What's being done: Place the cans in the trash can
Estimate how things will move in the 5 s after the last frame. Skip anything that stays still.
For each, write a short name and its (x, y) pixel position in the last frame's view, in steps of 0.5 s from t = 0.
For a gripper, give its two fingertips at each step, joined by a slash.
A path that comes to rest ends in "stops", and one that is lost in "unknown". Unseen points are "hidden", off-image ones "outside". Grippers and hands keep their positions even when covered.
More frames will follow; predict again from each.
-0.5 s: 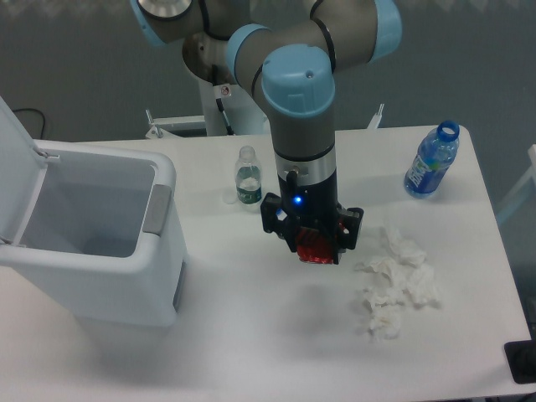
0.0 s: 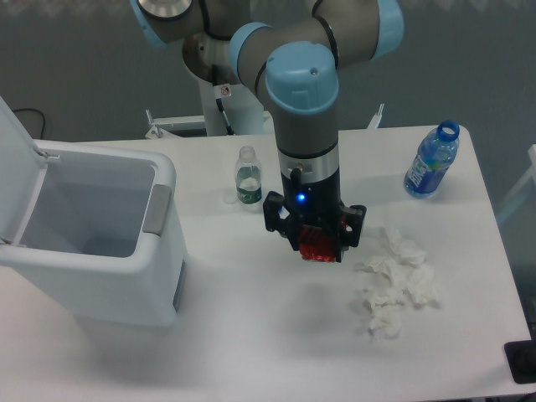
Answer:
red soda can: (320, 242) (315, 239) (310, 237) (284, 201) (209, 172) (147, 166) (103, 171) (91, 188) (83, 197) (87, 200) (97, 217)
gripper: (337, 256)/(297, 249) (340, 257)/(299, 251) (338, 259)/(293, 255) (311, 220)/(262, 224) (239, 182)/(185, 181) (170, 181)/(114, 174) (127, 187)/(71, 175) (111, 214)/(57, 202) (106, 219)/(53, 207) (107, 220)/(56, 207) (112, 221)/(54, 207)

